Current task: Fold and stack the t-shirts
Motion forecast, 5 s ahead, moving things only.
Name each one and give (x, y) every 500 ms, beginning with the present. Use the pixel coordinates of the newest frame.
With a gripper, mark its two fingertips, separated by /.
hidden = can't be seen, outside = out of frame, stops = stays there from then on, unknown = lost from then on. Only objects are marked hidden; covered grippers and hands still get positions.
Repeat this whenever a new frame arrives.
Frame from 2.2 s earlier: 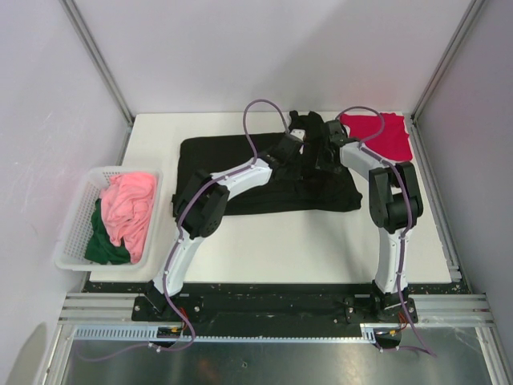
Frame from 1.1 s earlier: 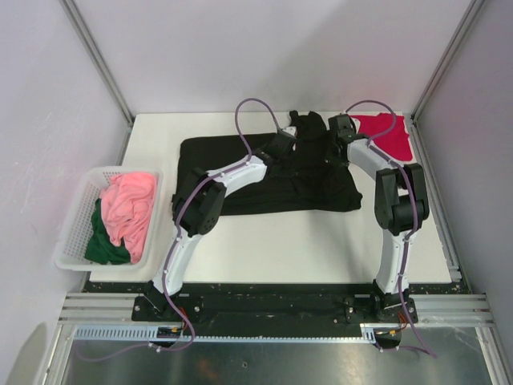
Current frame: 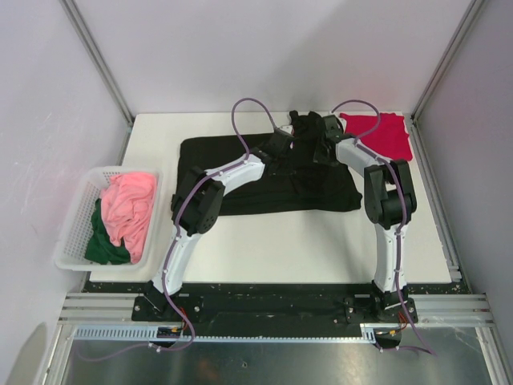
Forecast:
robot's left gripper: (291, 171)/(291, 171) (292, 171)/(292, 171) (289, 171)/(289, 171) (284, 165)/(284, 165) (284, 162)/(284, 162) (285, 158)/(285, 158) (285, 157)/(285, 157) (283, 156)/(286, 155) (248, 176)/(260, 173) (227, 207)/(233, 205) (226, 189)/(233, 186)
robot's right gripper: (320, 162)/(327, 163) (327, 164)/(327, 164) (327, 159)/(327, 159) (325, 150)/(325, 150) (325, 149)/(325, 149) (327, 147)/(327, 147) (327, 144)/(327, 144) (329, 143)/(329, 143) (325, 145)/(333, 148) (307, 176)/(312, 178) (314, 187)/(319, 188)

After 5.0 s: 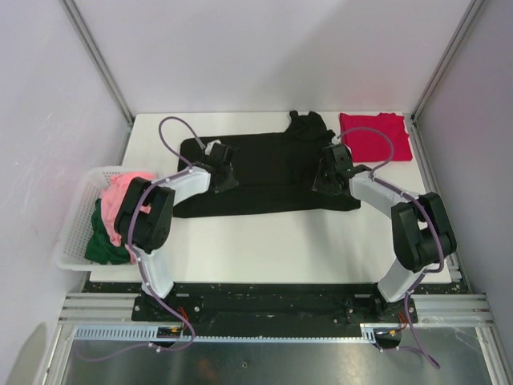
robot's left gripper: (226, 187)/(233, 184) (211, 186)/(223, 181) (201, 215)/(213, 208) (200, 219)/(211, 212) (197, 220)/(209, 212) (194, 220)/(205, 212) (191, 221)/(202, 213) (189, 224)/(199, 215) (186, 228)/(196, 217) stops
robot's right gripper: (315, 188)/(320, 189) (336, 193)/(341, 195) (362, 198)/(367, 201) (354, 197)/(359, 200) (354, 202)/(359, 205) (355, 195)/(360, 197) (354, 199)/(360, 201) (358, 195)/(359, 195) (359, 197)/(362, 199) (361, 203)/(368, 207) (358, 208)/(364, 212)

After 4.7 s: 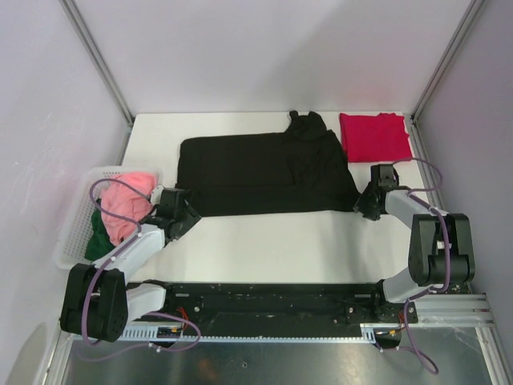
black t-shirt: (271, 171) (271, 171) (271, 171) (270, 170) (273, 173) (275, 175) (275, 175) (276, 183) (277, 207) (278, 217) (278, 218)
robot's left gripper: (185, 228)/(196, 217) (185, 227)/(196, 217) (185, 227)/(196, 217) (181, 228)/(192, 216) (177, 224)/(188, 213) (178, 223)/(186, 215) (183, 227)/(190, 220) (184, 225)/(184, 225) (173, 250)/(173, 250) (169, 268)/(175, 256) (176, 198)/(189, 187)
robot's right gripper: (357, 211)/(363, 215) (358, 205)/(364, 209) (354, 205)/(360, 209) (356, 200)/(363, 205) (365, 203)/(365, 203) (370, 205)/(370, 205) (370, 205)/(370, 205) (375, 209)/(375, 209) (380, 238)/(380, 238) (375, 248)/(382, 257) (356, 204)/(367, 213)

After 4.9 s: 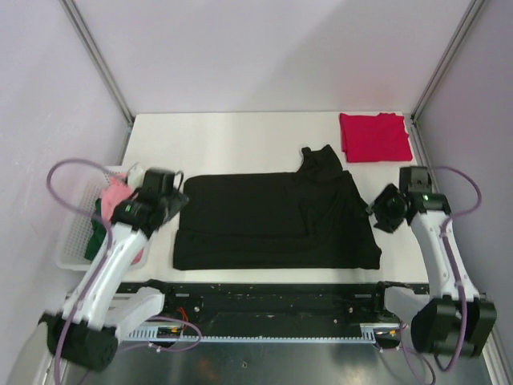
robot's left gripper: (169, 213)/(182, 200) (187, 176)/(197, 170) (184, 183)/(191, 178) (189, 180)/(192, 178) (175, 175)/(187, 168) (186, 177)/(192, 174) (190, 176)/(190, 176) (187, 172)/(187, 172) stops
robot's right gripper: (364, 215)/(374, 225) (344, 170)/(353, 177) (340, 173)/(349, 179) (340, 174)/(348, 180) (337, 175)/(346, 181) (338, 177)/(346, 182) (336, 176)/(345, 181) (331, 153)/(340, 157) (326, 150)/(334, 152) (333, 143)/(333, 143) (344, 142)/(344, 142)

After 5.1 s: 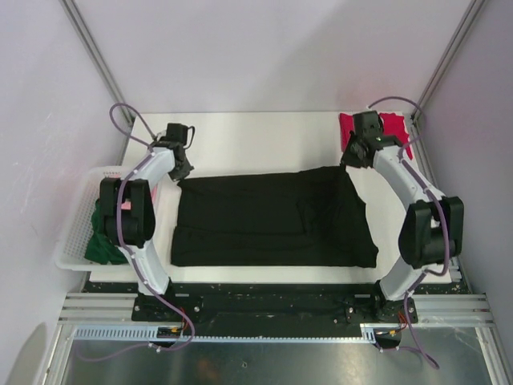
robot's left gripper: (181, 178)/(181, 178) (178, 206)/(178, 206) (184, 168)/(184, 168) (187, 164)/(187, 164) (182, 186)/(182, 186) (176, 208)/(183, 203) (181, 214)/(185, 211) (178, 214)/(182, 211) (178, 214)/(180, 212) (174, 214)/(174, 214) (173, 209)/(173, 209)
robot's right gripper: (346, 163)/(346, 163) (355, 212)/(355, 212) (354, 164)/(354, 164) (358, 142)/(358, 142) (360, 172)/(360, 172) (353, 221)/(353, 221) (350, 218)/(350, 218) (349, 218)/(349, 218) (349, 218)/(349, 218) (350, 216)/(350, 216) (353, 214)/(353, 214)

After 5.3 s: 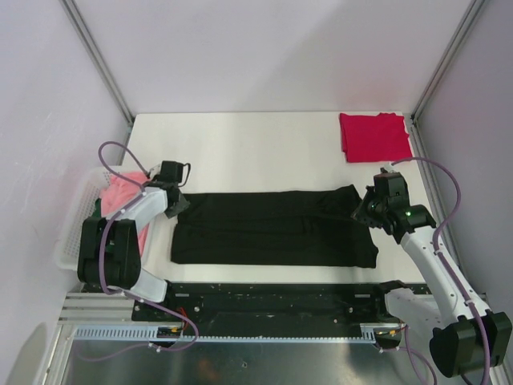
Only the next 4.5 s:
robot's left gripper: (175, 213)/(180, 210) (177, 217)/(184, 213) (179, 215)/(179, 215) (176, 207)/(176, 207) (175, 209)/(175, 209) (175, 211)/(175, 211) (174, 215)/(175, 214) (169, 213)/(181, 206) (217, 208)/(231, 206) (237, 215)/(250, 213)
robot's right gripper: (353, 215)/(353, 215) (353, 215)/(353, 215) (353, 215)/(353, 215) (355, 215)/(355, 215) (353, 225)/(353, 225) (348, 239)/(348, 239) (342, 243)/(342, 243) (341, 251)/(342, 251) (345, 217)/(357, 224) (359, 200)/(366, 206)

